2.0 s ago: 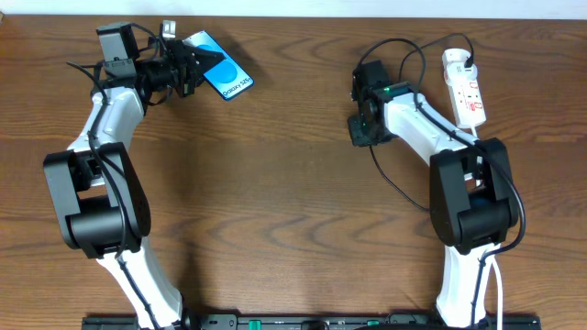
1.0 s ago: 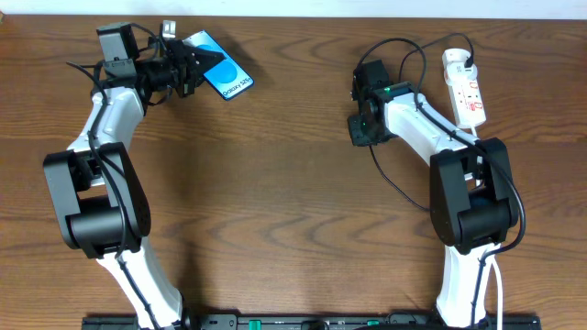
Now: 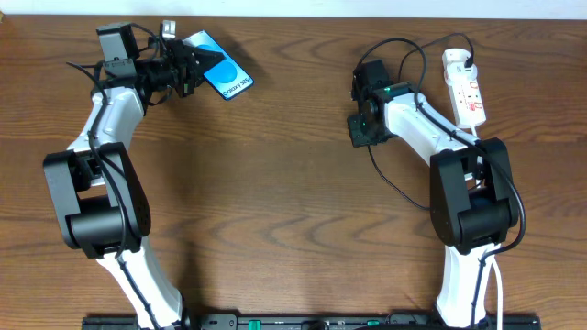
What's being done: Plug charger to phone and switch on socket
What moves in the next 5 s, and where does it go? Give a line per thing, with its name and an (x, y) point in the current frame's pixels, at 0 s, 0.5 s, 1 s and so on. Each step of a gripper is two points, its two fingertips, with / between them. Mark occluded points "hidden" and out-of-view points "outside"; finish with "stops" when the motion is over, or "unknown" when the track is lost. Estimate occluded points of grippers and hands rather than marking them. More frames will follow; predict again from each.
blue Galaxy phone: (218, 65) (218, 65) (218, 65) (218, 65) (218, 65) (218, 65) (218, 65) (220, 65) (224, 65) (217, 61) (208, 57)
black charger cable: (417, 138) (417, 138) (417, 138) (417, 137) (411, 133) (399, 128) (389, 124) (383, 123) (370, 121) (358, 115) (352, 114)
robot's left gripper: (222, 59)/(223, 58) (222, 59)/(223, 58) (223, 60)/(223, 59) (223, 60)/(223, 59) (223, 60)/(223, 59) (223, 60)/(223, 59) (223, 60)/(223, 59) (223, 60)/(223, 59) (236, 59)/(236, 58) (218, 55)/(218, 54) (214, 55)/(214, 54)
robot's right gripper: (365, 136)/(365, 136) (365, 136)/(365, 136) (364, 136)/(366, 136) (365, 135)/(365, 135) (349, 134)/(349, 134) (327, 131)/(327, 131) (296, 120)/(296, 120) (290, 124)/(290, 124) (263, 131)/(263, 131) (250, 116)/(250, 116) (232, 118)/(232, 118)

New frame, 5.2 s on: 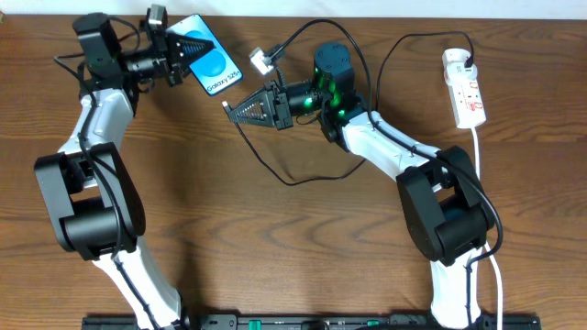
blue Galaxy phone: (205, 55) (203, 49) (202, 46) (202, 46) (202, 46) (202, 46) (211, 47) (209, 46) (210, 46) (213, 47) (216, 48)
robot's left gripper: (213, 49)/(213, 48) (212, 44)/(212, 43) (211, 41)/(211, 40) (211, 40)/(211, 39) (211, 41)/(211, 40) (211, 41)/(211, 40) (223, 42)/(223, 41) (219, 41)/(219, 40) (219, 42)/(219, 41) (225, 43)/(225, 42) (225, 43)/(225, 42)
robot's right gripper: (231, 116)/(231, 116) (236, 105)/(236, 105) (236, 101)/(236, 101) (235, 100)/(235, 100) (235, 98)/(235, 98) (235, 97)/(235, 97) (235, 97)/(235, 97) (243, 96)/(243, 96) stops

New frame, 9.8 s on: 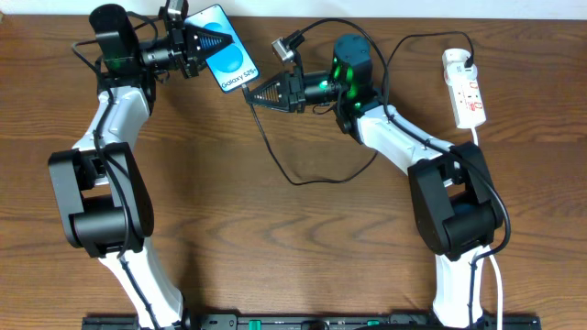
robot's left gripper: (233, 45)/(233, 44) (236, 46)/(236, 45) (219, 44)/(219, 43) (226, 45)/(225, 44) (236, 47)/(236, 47) (237, 47)/(236, 47) (240, 48)/(240, 47) (243, 51)/(243, 50) (228, 48)/(228, 48) (237, 50)/(237, 49) (241, 51)/(241, 50)
robot's right gripper: (249, 98)/(249, 98) (256, 97)/(256, 97) (257, 102)/(257, 102) (254, 109)/(254, 109) stops

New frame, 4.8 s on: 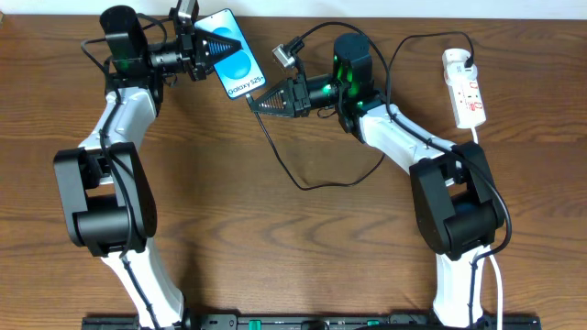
blue Galaxy phone: (230, 54) (230, 54) (230, 54) (230, 54) (229, 53) (232, 53) (232, 53) (232, 53) (239, 52) (242, 52) (246, 55)
robot's left gripper: (241, 51)/(241, 50) (241, 51)/(241, 50) (241, 50)/(240, 50) (240, 50)/(240, 50) (241, 50)/(241, 50) (243, 50)/(243, 50) (244, 50)/(244, 50) (244, 50)/(244, 50) (254, 51)/(254, 50) (255, 50)/(255, 50) (261, 54)/(261, 53)
robot's right gripper: (253, 107)/(253, 107) (253, 107)/(253, 107) (256, 105)/(256, 105) (256, 104)/(256, 104) (256, 104)/(256, 104) (256, 105)/(256, 105) (256, 105)/(256, 105) (256, 104)/(256, 104) (257, 105)/(257, 105) (258, 104)/(258, 104) (258, 97)/(259, 98)

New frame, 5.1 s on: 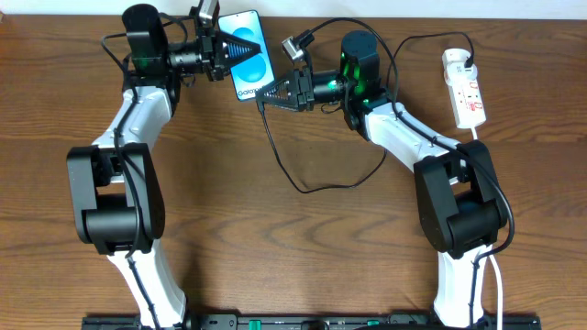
blue Galaxy phone: (247, 56) (228, 53) (204, 49) (199, 49) (199, 49) (199, 49) (201, 52) (216, 67) (244, 80) (255, 86) (260, 89)
black charger cable: (365, 117) (357, 115) (348, 110) (346, 109) (346, 109) (346, 109) (347, 111) (353, 119) (364, 125) (369, 127) (372, 128)
robot's left gripper: (260, 54)/(259, 53) (239, 50)/(239, 49) (214, 46)/(214, 45) (210, 45)/(210, 45) (210, 45)/(210, 45) (210, 45)/(210, 45) (210, 45)/(210, 45) (228, 68)/(228, 67) (255, 77)/(255, 77) (275, 99)/(275, 98) (276, 97)/(276, 96)
robot's right gripper: (258, 95)/(259, 97) (258, 93)/(259, 97) (257, 91)/(261, 98) (284, 81)/(285, 87) (294, 74)/(295, 83) (286, 78)/(301, 97) (298, 63)/(337, 70) (325, 51)/(372, 54) (328, 49)/(375, 52) (334, 41)/(384, 44) (334, 42)/(384, 44)

